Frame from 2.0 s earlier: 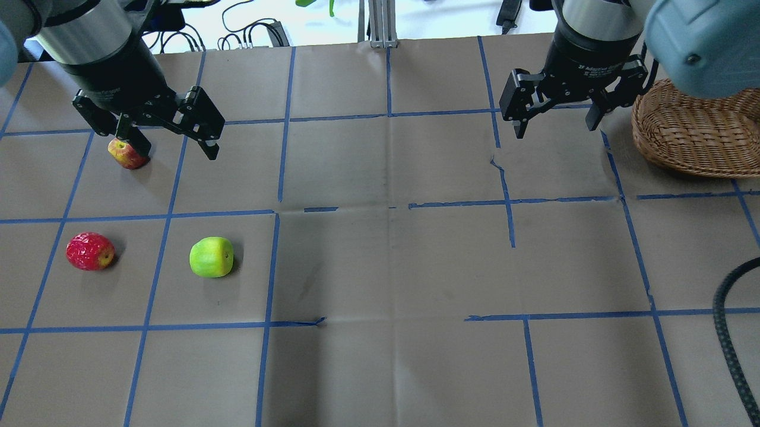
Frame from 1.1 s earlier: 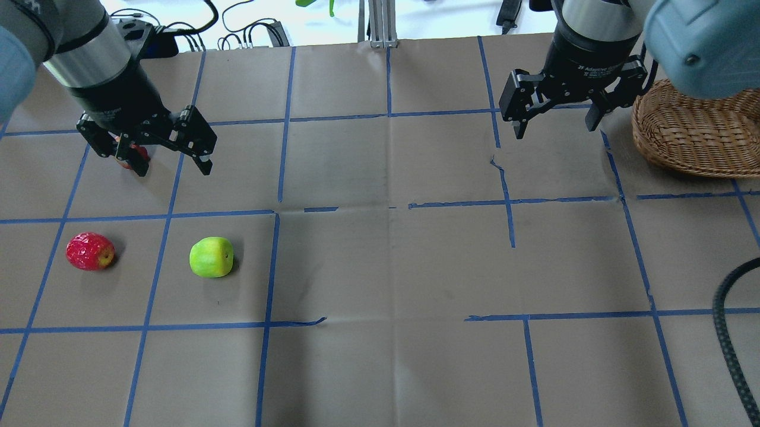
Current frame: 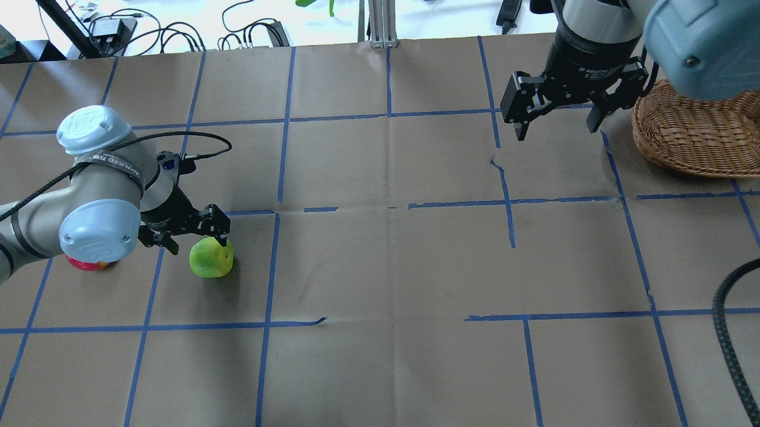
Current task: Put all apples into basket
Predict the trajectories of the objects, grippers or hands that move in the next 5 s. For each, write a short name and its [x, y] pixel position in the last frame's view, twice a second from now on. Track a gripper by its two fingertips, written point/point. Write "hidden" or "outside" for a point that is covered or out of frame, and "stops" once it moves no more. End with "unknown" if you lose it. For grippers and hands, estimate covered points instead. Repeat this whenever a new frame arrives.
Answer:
green apple: [211, 257] [211, 257] [211, 256] [259, 238] [322, 216] [386, 194] stops
robot's left gripper: [179, 250]/[223, 243] [189, 257]/[231, 249] [195, 257]/[229, 251] [205, 211]/[237, 208] [307, 165]/[339, 165] [373, 188]/[403, 191] [370, 190]/[405, 195] [319, 151]/[363, 153] [107, 168]/[159, 170] [37, 220]/[81, 229] [58, 236]/[98, 246]
robot's right gripper: [521, 136]/[586, 129] [521, 135]/[587, 129] [521, 137]/[587, 130] [522, 137]/[587, 130] [523, 137]/[588, 130] [523, 137]/[589, 129] [524, 136]/[590, 129] [519, 138]/[584, 131] [471, 144]/[526, 140] [404, 160]/[451, 169] [380, 176]/[421, 189]

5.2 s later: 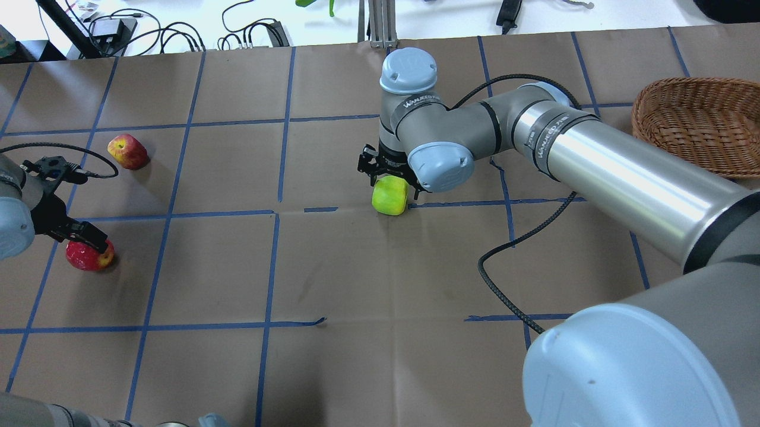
green apple: [391, 195] [394, 193] [429, 168] [557, 144] [674, 133] [747, 120] [754, 119] [751, 121] [747, 121] [746, 121] hidden
red apple: [90, 251] [89, 252] [84, 255] [122, 233] [243, 210] [346, 194] [373, 190] stops
robot's left gripper: [64, 239]/[103, 249] [75, 245]/[111, 255] [73, 248]/[101, 257] [98, 225]/[128, 235] [233, 201]/[265, 205] [337, 193]/[368, 194] [361, 186]/[391, 188] [352, 182]/[392, 186] [328, 147]/[371, 144] [175, 124]/[217, 124] [76, 141]/[114, 147]
robot's right gripper: [376, 183]/[415, 196] [375, 194]/[406, 203] [412, 167]/[444, 173] [534, 146]/[567, 146] [663, 143]/[695, 135] [740, 125]/outside [746, 130]/outside [749, 129]/outside [701, 122]/[733, 111] [603, 136]/[647, 132] [473, 147]/[520, 150]

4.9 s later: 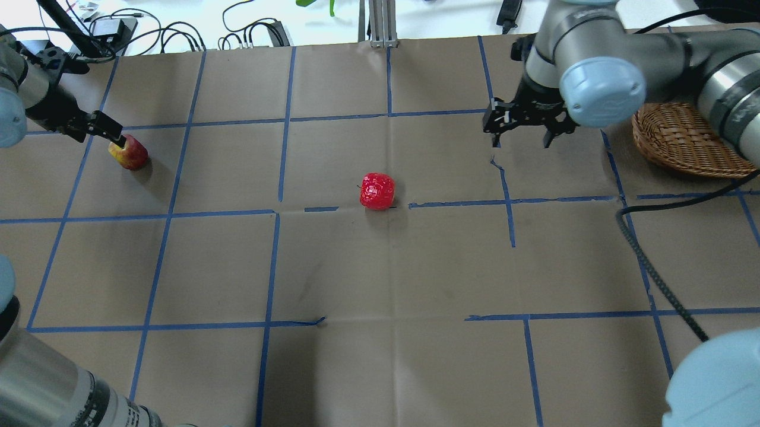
red apple: [376, 191] [376, 191] [376, 192] [381, 187] [448, 153] [585, 120] [684, 119] [701, 123] stops
red-yellow apple: [128, 152] [128, 152] [128, 152] [128, 152] [131, 148] [163, 140] [278, 144] [374, 175] [392, 195] stops
robot's left gripper: [84, 139]/[121, 143] [83, 140]/[119, 146] [99, 141]/[132, 145] [107, 144]/[139, 147] [117, 149]/[143, 151] [140, 132]/[167, 134] [266, 145]/[296, 138] [364, 177]/[394, 171] [375, 198]/[406, 193] [359, 178]/[401, 171] [278, 107]/[328, 102]
robot's right gripper: [495, 144]/[542, 146] [398, 157]/[441, 166] [355, 182]/[396, 190] [360, 193]/[391, 197] [421, 150]/[454, 153] [579, 122]/[614, 118] [678, 124]/[708, 113] [697, 133]/[723, 121] [701, 132]/[737, 116] [638, 126]/[680, 116] [512, 137]/[558, 135]

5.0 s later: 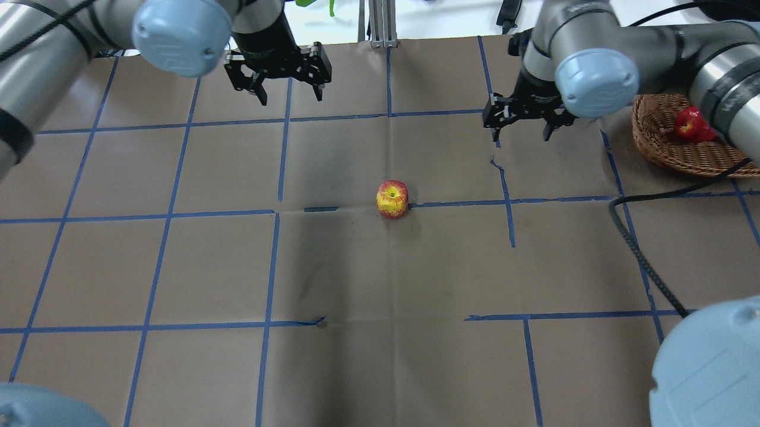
red-yellow apple: [393, 199] [393, 199] [393, 199] [410, 186] [454, 157] [593, 121] [669, 112] [666, 118] [663, 123] stops
robot's left gripper: [269, 104]/[319, 99] [181, 107]/[241, 106] [168, 155]/[229, 154] [150, 155]/[212, 154] [155, 151]/[217, 149] [156, 162]/[218, 160] [155, 165]/[217, 162] stops
robot's right gripper: [500, 138]/[547, 137] [399, 163]/[442, 170] [375, 184]/[416, 191] [374, 200]/[404, 203] [438, 156]/[468, 156] [586, 125]/[617, 117] [655, 116]/[683, 107] [658, 126]/[691, 116] [659, 111]/[703, 99] [630, 104]/[693, 97] [569, 107]/[641, 109]

